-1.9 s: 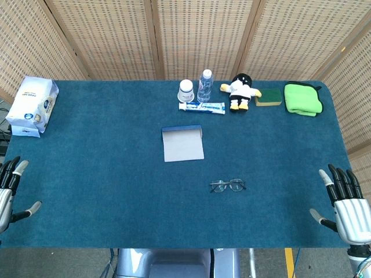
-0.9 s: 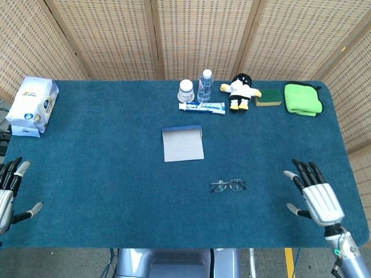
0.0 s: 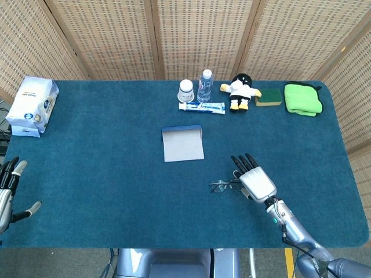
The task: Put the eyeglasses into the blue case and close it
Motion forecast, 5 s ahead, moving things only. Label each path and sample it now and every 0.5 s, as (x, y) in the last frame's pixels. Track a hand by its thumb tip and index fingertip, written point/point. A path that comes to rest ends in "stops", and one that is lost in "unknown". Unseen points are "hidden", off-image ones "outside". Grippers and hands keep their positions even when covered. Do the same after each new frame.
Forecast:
thin-framed eyeglasses: (228, 186) (228, 186) (228, 185) (223, 180) (206, 162) (194, 147) (189, 141) stops
left robot hand: (41, 202)/(26, 162) (40, 201)/(26, 160) (40, 201)/(26, 160) (42, 200)/(28, 159) (42, 197)/(28, 156) (39, 194)/(24, 153) (37, 191)/(20, 152) (35, 189)/(19, 150) (37, 191)/(20, 151) (34, 190)/(17, 150) (34, 188)/(17, 149)
right robot hand: (242, 189)/(235, 175) (233, 190)/(227, 177) (229, 188)/(225, 178) (224, 182)/(220, 173) (207, 164)/(204, 155) (196, 150)/(192, 141) (190, 143)/(186, 134) (188, 141)/(184, 131) (180, 145)/(172, 118) (170, 144)/(161, 119) (177, 145)/(169, 125)

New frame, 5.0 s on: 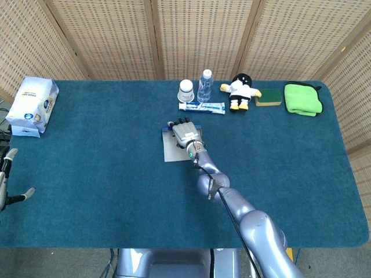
thin-framed eyeglasses: (189, 140) (193, 148) (206, 160) (208, 166) (210, 170) (209, 171) stops
blue folding glasses case: (183, 143) (189, 153) (201, 163) (201, 167) (202, 170) (201, 172) (202, 178) stops
left robot hand: (34, 188)/(17, 149) (36, 191)/(20, 151) (39, 192)/(25, 152) (43, 194)/(30, 154) (46, 195)/(34, 155) (46, 194)/(34, 155) (46, 194)/(34, 154) (48, 195)/(37, 155) stops
right robot hand: (177, 145)/(169, 125) (180, 149)/(171, 135) (200, 155)/(192, 143) (216, 161)/(208, 150) (218, 164)/(209, 151) (204, 166)/(194, 149) (203, 173)/(191, 155) (224, 178)/(205, 149) (232, 182)/(213, 153) (230, 184)/(211, 156) (224, 181)/(205, 153)

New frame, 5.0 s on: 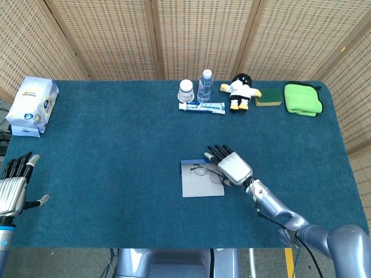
thin-framed eyeglasses: (208, 173) (201, 171) (198, 169) (198, 169) (198, 169) (198, 169) (198, 169) (198, 168) (197, 164) (196, 161) (196, 160)
blue folding glasses case: (202, 178) (202, 178) (201, 178) (200, 178) (200, 178) (200, 178) (200, 178) (200, 177) (199, 172) (198, 167) (198, 167)
right robot hand: (224, 181)/(205, 153) (220, 177)/(198, 149) (217, 169)/(198, 138) (218, 175)/(195, 144) (209, 195)/(188, 172) (206, 199)/(186, 178) (206, 199)/(187, 178) (205, 197)/(186, 178) (203, 192)/(184, 171) (201, 183)/(182, 163) (202, 183)/(189, 166)

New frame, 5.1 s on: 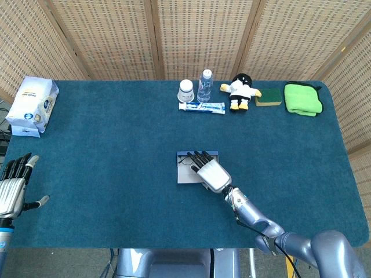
thin-framed eyeglasses: (196, 160) (196, 166) (195, 174) (197, 183) (196, 186) (193, 185) hidden hidden hidden hidden hidden
blue folding glasses case: (198, 167) (198, 167) (196, 174) (198, 183) (197, 185) (195, 184) stops
right robot hand: (202, 184)/(191, 167) (199, 179)/(193, 170) (200, 184)/(194, 175) (202, 192)/(196, 184) (200, 193)/(194, 185) (196, 191)/(189, 181) (191, 189)/(174, 171) (191, 188)/(168, 166) (196, 191)/(174, 176) (195, 193)/(170, 178) (195, 194)/(174, 180)

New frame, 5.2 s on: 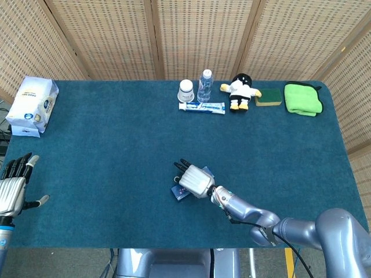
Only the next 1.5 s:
right robot hand: (195, 195)/(175, 180) (198, 198)/(170, 176) (230, 182)/(214, 147) (291, 195)/(294, 157)

